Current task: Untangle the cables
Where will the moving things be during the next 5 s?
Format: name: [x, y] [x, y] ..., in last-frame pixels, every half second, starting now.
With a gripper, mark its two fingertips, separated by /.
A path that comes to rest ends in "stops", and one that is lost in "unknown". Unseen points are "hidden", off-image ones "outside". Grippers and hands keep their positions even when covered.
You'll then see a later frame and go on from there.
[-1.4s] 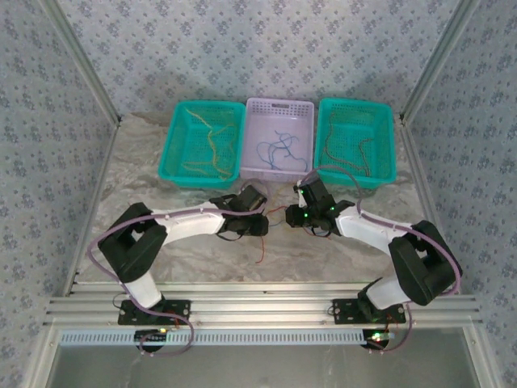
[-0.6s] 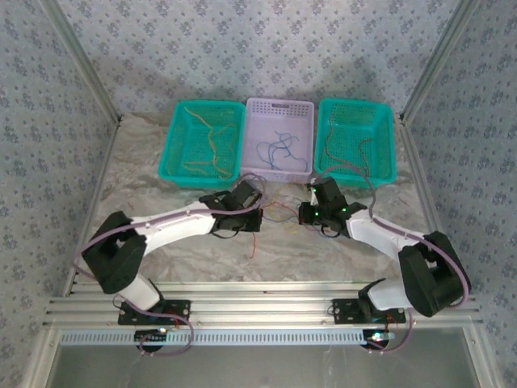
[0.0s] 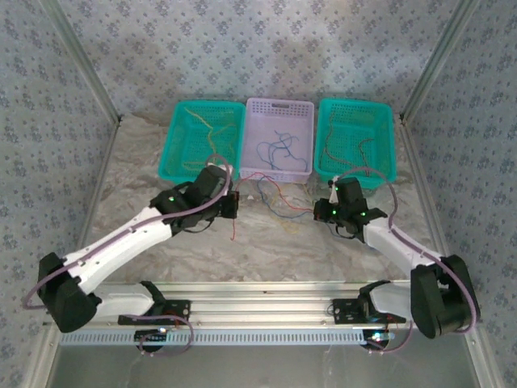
red cable: [269, 200] [289, 166] [309, 131] [334, 115] [364, 125] [364, 141] [362, 148] [361, 151] stops
blue cable: [291, 209] [306, 197] [321, 186] [334, 179] [346, 177] [348, 181] [348, 182] [348, 182] [347, 178] [346, 171] [337, 165]
robot's left gripper: [235, 201]/[235, 201] [223, 185]/[223, 185] [256, 140]/[257, 140] [313, 104]/[313, 104] [334, 129]/[334, 129] [339, 145]/[339, 145] [335, 149]/[336, 149] [332, 148]/[340, 149] [320, 116]/[342, 117] [293, 72]/[322, 74] [257, 100]/[289, 103]
robot's right gripper: [316, 208]/[316, 208] [330, 194]/[331, 194] [357, 196]/[357, 196] [361, 203]/[361, 203] [374, 201]/[375, 201] [382, 199]/[382, 199] [382, 199]/[382, 199] [382, 199]/[382, 199] [383, 199]/[383, 199] [378, 195]/[378, 195] [364, 180]/[364, 180]

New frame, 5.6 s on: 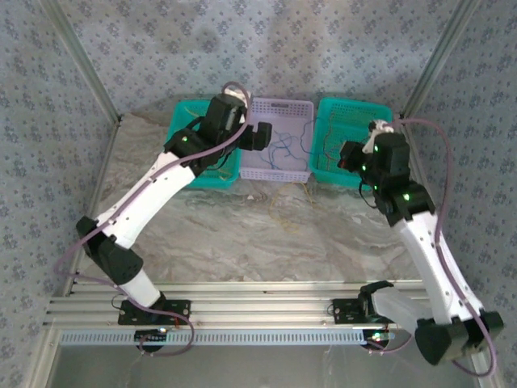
blue cable: [319, 147] [296, 134] [278, 135] [265, 143] [258, 146] [256, 145] [257, 141] [257, 153] [261, 157] [263, 156] [261, 147]
teal plastic basket: [203, 143] [203, 143] [203, 143] [202, 143] [200, 143] [197, 143] [196, 143] [190, 142] stops
robot's left gripper: [231, 123]/[264, 128] [177, 156]/[211, 158] [166, 161]/[200, 162] [166, 162]/[201, 163] [166, 162]/[201, 163] [169, 163]/[203, 164] [169, 163]/[203, 164] [169, 163]/[203, 164] [172, 163]/[205, 165] stops
robot's right gripper: [346, 146]/[347, 146] [317, 119]/[317, 119] [286, 113]/[286, 113] [273, 137]/[273, 137] [268, 153]/[268, 153] [263, 151]/[263, 151] [259, 126]/[259, 126] [252, 153]/[252, 153] [261, 153]/[261, 153] [259, 139]/[266, 138] [247, 133]/[256, 134]

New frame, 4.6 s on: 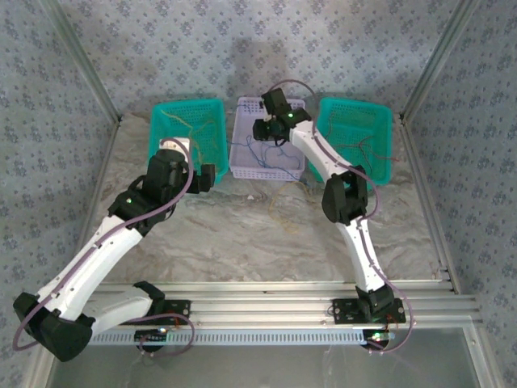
blue cable: [263, 155] [260, 145] [258, 134] [255, 128] [252, 136] [254, 150] [258, 158] [259, 163] [261, 168] [261, 168] [261, 160]
robot's left gripper: [174, 164]/[207, 166] [175, 164]/[208, 167] [175, 164]/[208, 167] [176, 163]/[209, 165] [174, 152]/[206, 144] [181, 154]/[209, 141] [186, 157]/[209, 143] [190, 156]/[212, 142] [202, 149]/[202, 149] [231, 167]/[231, 167] [251, 164]/[251, 164]
robot's right gripper: [258, 133]/[266, 133] [246, 137]/[255, 138] [248, 148]/[249, 149] [253, 127]/[253, 127] [250, 152]/[251, 152] [242, 158]/[243, 157] [246, 159]/[246, 159] [238, 167]/[238, 167] [237, 169]/[237, 169] [235, 162]/[235, 162] [228, 156]/[228, 155]

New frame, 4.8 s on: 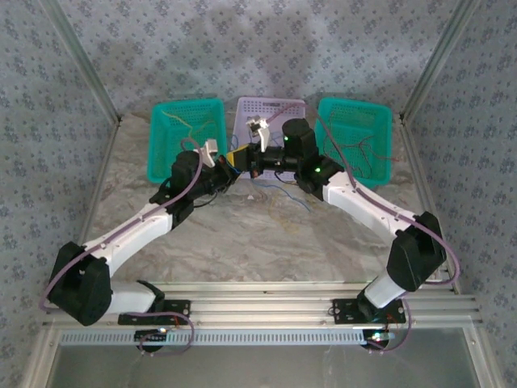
blue cable: [260, 166] [262, 152] [265, 139] [266, 129] [264, 138] [265, 147] stops
robot's left gripper: [248, 165]/[248, 165] [254, 178]/[260, 172] [217, 179]/[228, 168] [189, 177]/[209, 168] [184, 186]/[207, 179] stops
robot's right gripper: [227, 156]/[227, 156] [233, 153]/[233, 153] [255, 122]/[255, 122] [247, 105]/[247, 105] [245, 106]/[245, 106] [249, 124]/[260, 124] [265, 108]/[284, 107] [294, 179]/[313, 177] [300, 192]/[318, 190] [305, 190]/[314, 190] [305, 192]/[305, 192]

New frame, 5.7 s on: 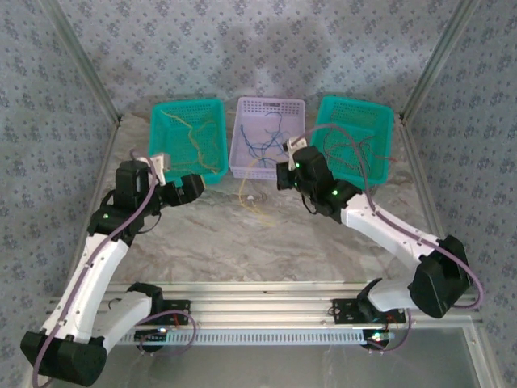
yellow cable: [261, 188] [231, 171] [200, 153] [195, 159] [190, 161] [187, 158] stops
robot's left gripper: [176, 187]/[200, 181] [167, 187]/[193, 181] [164, 187]/[190, 180] [163, 187]/[190, 180] [163, 187]/[190, 180] [157, 189]/[185, 181] [140, 196]/[169, 182] [131, 192]/[161, 178] [136, 191]/[166, 184] [142, 188]/[170, 184] [142, 189]/[170, 184]
robot's right gripper: [281, 165]/[281, 165] [234, 106]/[234, 106] [209, 133]/[209, 133] [204, 149]/[211, 146] [193, 134]/[208, 128] [220, 115]/[248, 100] [335, 145]/[368, 147] [370, 180]/[399, 190] [352, 186]/[380, 191] [349, 183]/[377, 187] [349, 183]/[377, 186]

